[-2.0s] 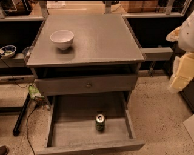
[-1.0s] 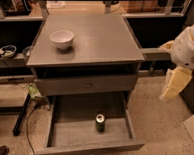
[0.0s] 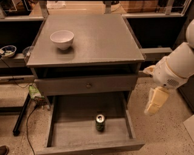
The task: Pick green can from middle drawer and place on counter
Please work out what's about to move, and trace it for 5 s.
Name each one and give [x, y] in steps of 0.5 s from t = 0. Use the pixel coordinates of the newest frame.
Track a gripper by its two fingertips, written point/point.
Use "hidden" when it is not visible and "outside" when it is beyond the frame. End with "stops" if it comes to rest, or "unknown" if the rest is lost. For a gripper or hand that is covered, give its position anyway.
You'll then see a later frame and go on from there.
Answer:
robot gripper: [144, 71]/[146, 114] [139, 76]/[141, 116] [136, 78]/[139, 118] [135, 84]/[136, 119] [133, 89]/[132, 121] [131, 93]/[130, 122] [131, 94]/[129, 123] [125, 100]/[123, 126] [122, 102]/[120, 127] [120, 103]/[119, 127] [119, 105]/[118, 127]

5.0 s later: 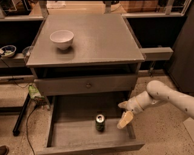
robot gripper: [119, 105]/[118, 127] [116, 107]/[117, 128] [114, 107]/[115, 128] [108, 106]/[108, 125] [107, 106]/[108, 125] [107, 107]/[108, 126] [107, 108]/[108, 127] [104, 110]/[106, 129] [102, 109]/[103, 129] [101, 110]/[103, 130] [101, 110]/[103, 130]

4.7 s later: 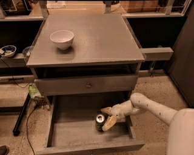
robot gripper: [101, 110]/[103, 130] [101, 110]/[103, 130] [100, 108]/[101, 130] [98, 107]/[99, 131] [97, 107]/[98, 131] [97, 107]/[98, 132] [96, 109]/[98, 133] [95, 110]/[98, 134] [94, 113]/[97, 131] [93, 118]/[95, 128] [92, 119]/[94, 127]

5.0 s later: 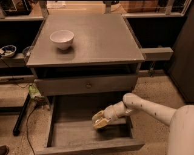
green can: [99, 125] [99, 125] [97, 125] [99, 127] [106, 128] stops
robot gripper: [92, 119]/[94, 127] [93, 120]/[94, 126] [92, 119]/[93, 123] [91, 116]/[92, 118] [90, 113]/[92, 115] [90, 113]/[92, 115] [91, 107]/[94, 119] [93, 102]/[97, 124] [96, 104]/[99, 125] [103, 107]/[102, 130] [105, 109]/[103, 132]

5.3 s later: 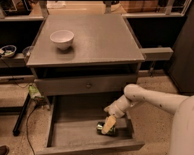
robot gripper: [104, 110]/[102, 133] [104, 113]/[101, 136] [103, 114]/[99, 136] [104, 114]/[99, 136] [106, 114]/[99, 135] [108, 115]/[100, 134] [107, 116]/[99, 135] [106, 117]/[99, 136] [106, 118]/[99, 137] [104, 119]/[98, 138] [103, 120]/[97, 139]

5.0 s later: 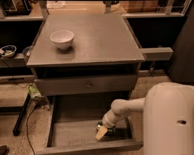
green can: [106, 129] [106, 130] [105, 131] [106, 131] [106, 131] [107, 128] [109, 125] [116, 122] [118, 119] [118, 114] [119, 106]
robot gripper: [103, 120]/[97, 139] [102, 123]/[97, 137] [100, 125]/[98, 135] [100, 125]/[98, 134] [100, 125]/[98, 134] [101, 122]/[99, 131] [103, 119]/[101, 128] [109, 115]/[107, 124] [111, 112]/[108, 121] [110, 107]/[108, 116] [111, 100]/[108, 109]

